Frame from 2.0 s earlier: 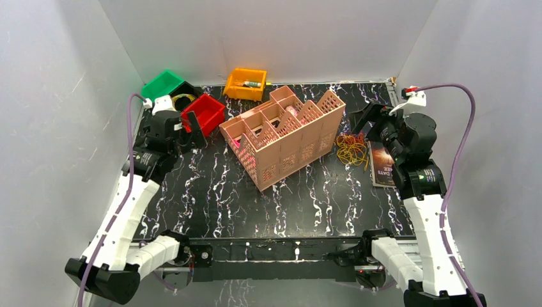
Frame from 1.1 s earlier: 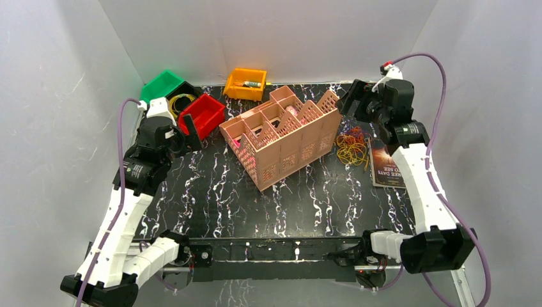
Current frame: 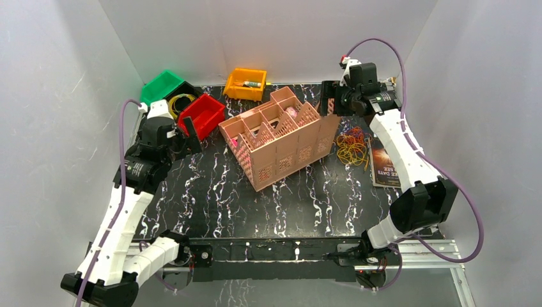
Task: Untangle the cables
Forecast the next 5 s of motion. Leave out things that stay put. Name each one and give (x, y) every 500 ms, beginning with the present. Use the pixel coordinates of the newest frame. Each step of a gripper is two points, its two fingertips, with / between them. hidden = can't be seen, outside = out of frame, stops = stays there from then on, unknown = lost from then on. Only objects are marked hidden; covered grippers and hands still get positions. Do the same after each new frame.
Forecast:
peach plastic file organizer: (280, 137) (270, 146) (251, 156) (218, 169) (207, 176) (207, 177) (207, 177) (207, 177) (207, 176) (207, 173) (197, 166)
black bin: (182, 101) (182, 101) (181, 101) (172, 102) (169, 103) (169, 103) (169, 103) (169, 103) (169, 103) (171, 101) (173, 99)
red bin: (202, 116) (203, 116) (203, 115) (193, 117) (189, 119) (188, 120) (188, 120) (188, 120) (188, 120) (193, 116) (196, 111)
coiled yellow cable: (182, 105) (181, 105) (181, 105) (173, 106) (170, 107) (169, 107) (169, 107) (169, 107) (169, 107) (172, 106) (174, 104)
robot's left gripper: (167, 147)/(196, 139) (156, 143)/(186, 133) (138, 133)/(171, 121) (140, 133)/(173, 122) (136, 138)/(169, 127) (126, 163)/(158, 145) (143, 184)/(172, 165) (156, 185)/(181, 165) (156, 173)/(182, 155) (147, 146)/(174, 130) (128, 119)/(158, 104)
robot's right gripper: (318, 111)/(341, 110) (299, 131)/(322, 127) (278, 154)/(300, 147) (240, 179)/(260, 169) (222, 192)/(240, 179) (231, 187)/(249, 172) (239, 163)/(262, 149) (254, 159)/(276, 148) (248, 185)/(268, 174) (222, 199)/(239, 189) (200, 210)/(216, 201)

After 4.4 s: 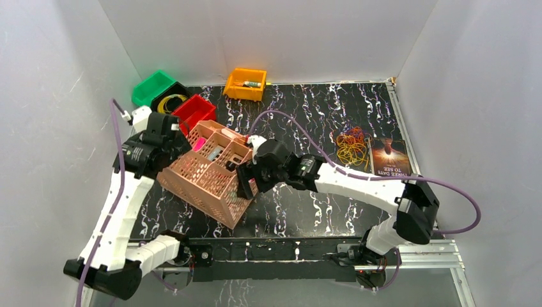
peach plastic file organizer: (208, 174) (199, 167) (189, 161) (180, 155) (180, 155) (180, 155) (180, 155) (173, 156) (137, 161) (130, 157) (129, 156)
red bin: (192, 116) (195, 112) (198, 108) (201, 104) (201, 104) (201, 104) (201, 104) (198, 106) (192, 113) stops
robot's left gripper: (153, 162)/(180, 146) (143, 138)/(170, 123) (110, 111)/(143, 95) (107, 122)/(140, 105) (119, 131)/(151, 117) (129, 134)/(161, 122) (131, 135)/(163, 122) (134, 138)/(165, 126) (135, 139)/(166, 127) (153, 131)/(182, 121) (180, 120)/(205, 116)
robot's right gripper: (238, 194)/(256, 183) (213, 201)/(230, 192) (179, 214)/(194, 203) (177, 205)/(189, 190) (234, 151)/(254, 142) (257, 158)/(277, 152) (244, 158)/(264, 153) (233, 164)/(253, 157) (197, 179)/(216, 172) (233, 178)/(252, 169) (263, 188)/(283, 176)

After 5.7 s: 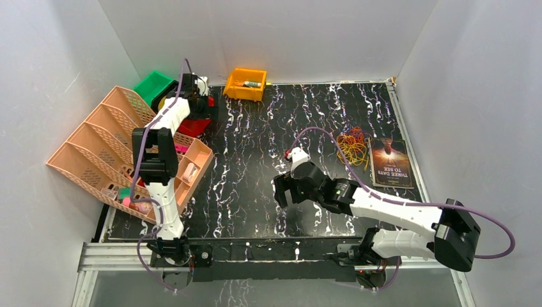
green bin: (155, 88) (173, 99) (203, 113) (235, 124) (235, 125) (235, 128) (234, 130) (234, 134) (237, 137) (238, 146) (233, 155)
black bin: (173, 101) (194, 109) (228, 122) (261, 135) (262, 138) (263, 138) (262, 139) (262, 140) (266, 143) (270, 148) (266, 154)
red bin: (194, 114) (220, 122) (256, 135) (289, 151) (292, 150) (292, 149) (292, 149) (292, 149) (297, 150) (302, 149) (298, 152)
coiled yellow cable: (173, 105) (195, 112) (228, 124) (260, 138) (263, 140) (263, 139) (262, 140) (262, 142) (266, 144) (270, 149) (266, 154)
robot's left gripper: (198, 119)/(219, 119) (233, 122)/(253, 126) (271, 147)/(291, 153) (298, 155)/(318, 165) (253, 120)/(276, 125) (235, 123)/(256, 125) (239, 133)/(259, 135) (237, 146)/(257, 148) (247, 154)/(267, 157) (247, 165)/(267, 168) (232, 175)/(254, 176)
robot's right gripper: (276, 196)/(295, 186) (282, 193)/(303, 185) (304, 175)/(326, 174) (315, 168)/(338, 170) (311, 169)/(336, 171) (309, 162)/(333, 164) (306, 170)/(329, 171) (304, 171)/(327, 171) (303, 172)/(326, 172) (311, 164)/(334, 166) (311, 160)/(334, 161)

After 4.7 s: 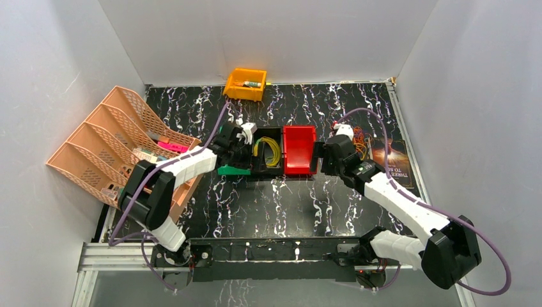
green bin: (235, 152) (232, 156) (229, 161) stops
loose thin yellow cable: (353, 153) hidden hidden hidden hidden (353, 153) (353, 154) (352, 156) (352, 160) (354, 163) (357, 168)
robot's left gripper: (246, 165)/(266, 169) (232, 175)/(254, 176) (218, 178)/(242, 176) (215, 163)/(240, 162) (212, 153)/(238, 154) (213, 157)/(239, 159) stops
robot's right gripper: (311, 164)/(334, 166) (311, 160)/(334, 161) (310, 160)/(333, 161) (316, 151)/(339, 153) (340, 135)/(362, 143) (345, 126)/(364, 135) (348, 135)/(367, 144) (348, 139)/(363, 147) (352, 141)/(356, 143) (352, 144)/(353, 144) (356, 137)/(357, 137)

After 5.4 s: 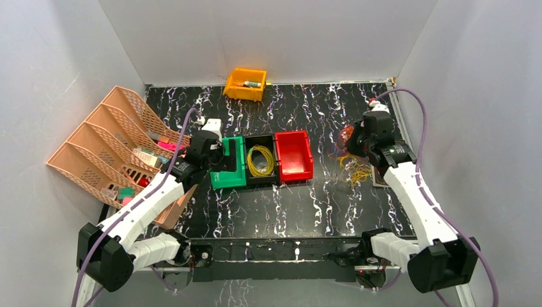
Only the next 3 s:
red, purple and orange cable tangle: (349, 148) (313, 174) (297, 197) (291, 204) stops
loose thin yellow cable: (359, 174) (325, 196) (318, 209) (319, 209) (319, 209) (320, 208) (319, 189)
robot's left gripper: (209, 159)/(235, 160) (207, 159)/(233, 160) (207, 159)/(233, 160) (208, 160)/(234, 160) (210, 160)/(235, 159) (212, 161)/(237, 160) (220, 150)/(245, 150)
robot's right gripper: (347, 145)/(347, 145) (310, 177)/(311, 177) (290, 194)/(298, 192) (304, 184)/(319, 182) (321, 182)/(330, 182) (326, 189)/(328, 189) (327, 164)/(327, 164)

